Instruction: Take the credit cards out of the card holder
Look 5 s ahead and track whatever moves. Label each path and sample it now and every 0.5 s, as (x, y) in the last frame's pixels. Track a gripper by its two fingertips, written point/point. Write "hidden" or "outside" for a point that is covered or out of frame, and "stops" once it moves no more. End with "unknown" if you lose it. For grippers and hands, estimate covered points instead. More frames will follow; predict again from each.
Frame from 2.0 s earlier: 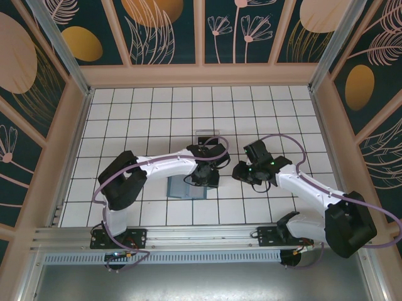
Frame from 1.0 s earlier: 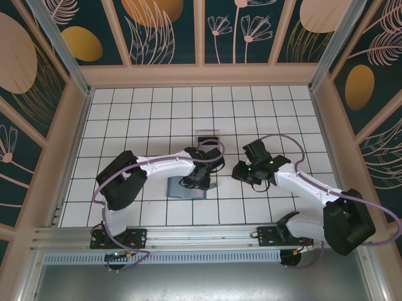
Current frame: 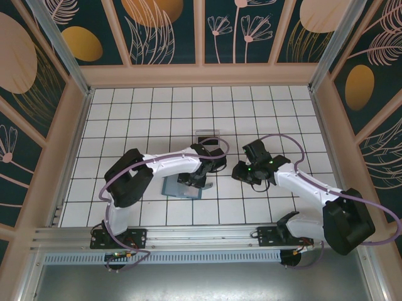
blue card holder: (183, 186) (183, 186) (183, 186) (183, 186) (185, 186) (190, 187) (194, 186) stops
pale pink credit card: (192, 186) (192, 186) (192, 186) (192, 186) (193, 186) (197, 186) (202, 184) stops
robot's left gripper: (183, 181)/(192, 184) (178, 180)/(187, 183) (169, 182)/(178, 185) (162, 184)/(171, 187) (165, 187)/(175, 188) (174, 190)/(183, 191) (178, 178)/(186, 178) (197, 177)/(202, 176) (193, 188)/(197, 187) stops
robot's right gripper: (235, 175)/(240, 177) (235, 175)/(240, 177) (226, 179)/(231, 180) (210, 179)/(219, 181) (210, 183)/(213, 184) (219, 180)/(220, 180) (218, 176)/(223, 177) (219, 172)/(225, 173) (209, 175)/(215, 176) (206, 182)/(212, 183) (207, 183)/(210, 183)

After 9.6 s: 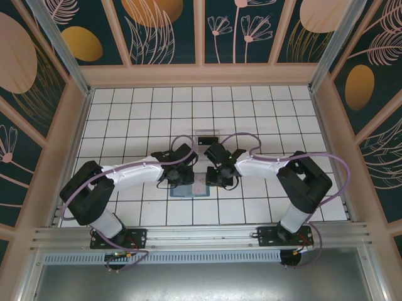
robot's left gripper: (185, 181)/(190, 180) (189, 182)/(194, 181) (189, 184)/(193, 183) (187, 183)/(191, 183) (185, 182)/(188, 182) (195, 184)/(198, 183) (194, 185)/(197, 184) (192, 186)/(197, 185) (187, 185)/(193, 184) (189, 180)/(195, 178) (189, 178)/(195, 176)

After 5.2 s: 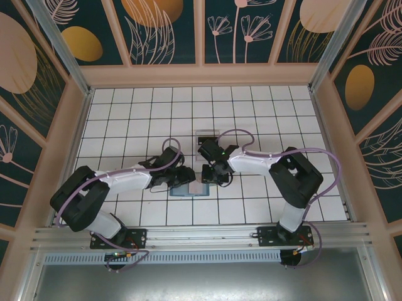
robot's left gripper: (188, 181)/(194, 178) (189, 183)/(194, 181) (189, 183)/(192, 182) (190, 183)/(194, 181) (190, 183)/(193, 182) (190, 183)/(192, 182) (184, 183)/(185, 182) (185, 182)/(188, 181) (187, 179)/(192, 177) (189, 177)/(194, 174) (188, 180)/(193, 178)

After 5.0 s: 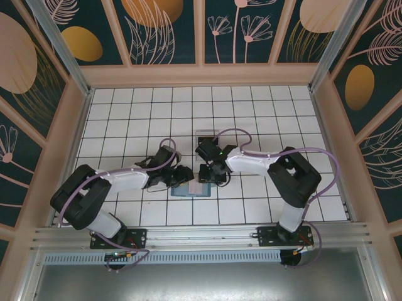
pale pink credit card: (195, 184) (196, 184) (197, 184) (193, 184) (188, 181) (186, 164) (192, 146) (201, 143) (205, 148) (207, 148) (208, 149)
robot's left gripper: (188, 180)/(193, 178) (190, 181)/(194, 179) (191, 182)/(193, 181) (189, 181)/(189, 181) (184, 176)/(184, 176) (186, 159)/(186, 159) (193, 140)/(193, 140) (201, 139)/(201, 140) (209, 143)/(209, 143) (210, 143)/(210, 143) (210, 146)/(210, 146)
robot's right gripper: (203, 181)/(210, 182) (203, 181)/(210, 182) (203, 181)/(210, 182) (203, 181)/(210, 182) (204, 181)/(211, 181) (215, 166)/(222, 167) (232, 156)/(239, 158) (239, 157)/(246, 159) (242, 158)/(249, 160) stops

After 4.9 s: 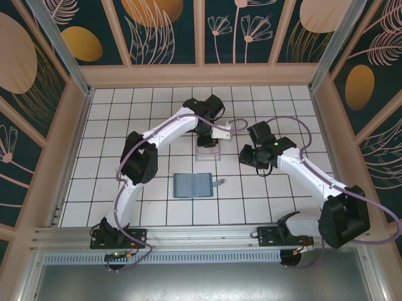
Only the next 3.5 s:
robot's left gripper: (211, 145)/(211, 145) (210, 146)/(210, 146) (210, 146)/(210, 148) (210, 142)/(211, 147) (177, 126)/(191, 143) (112, 136)/(135, 135) (102, 140)/(124, 134) (107, 138)/(129, 134)
robot's right gripper: (243, 159)/(250, 161) (243, 159)/(250, 161) (243, 159)/(250, 161) (243, 159)/(250, 161) (246, 149)/(265, 154) (271, 145)/(289, 152) (276, 138)/(297, 144) (272, 134)/(293, 137)

